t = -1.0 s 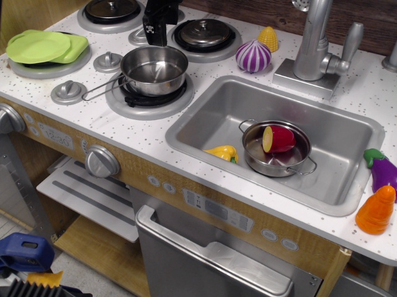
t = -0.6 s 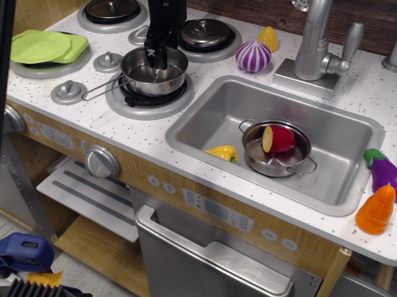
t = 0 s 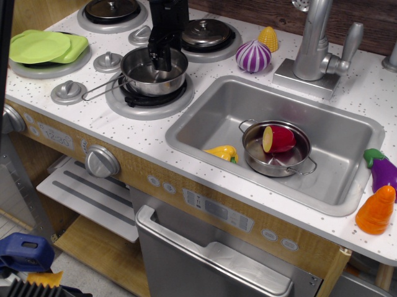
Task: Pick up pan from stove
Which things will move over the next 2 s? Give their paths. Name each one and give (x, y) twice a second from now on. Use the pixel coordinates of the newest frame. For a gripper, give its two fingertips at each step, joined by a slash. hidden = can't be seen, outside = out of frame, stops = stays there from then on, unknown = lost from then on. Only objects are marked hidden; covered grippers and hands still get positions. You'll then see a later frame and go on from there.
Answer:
small steel pan with wire handle: (153, 71) (152, 74) (151, 74) (155, 50) (159, 27)
black gripper: (164, 71)/(175, 51) (167, 64)/(171, 58) (164, 60)/(167, 56) (168, 37)/(172, 32) (172, 14)/(176, 9)

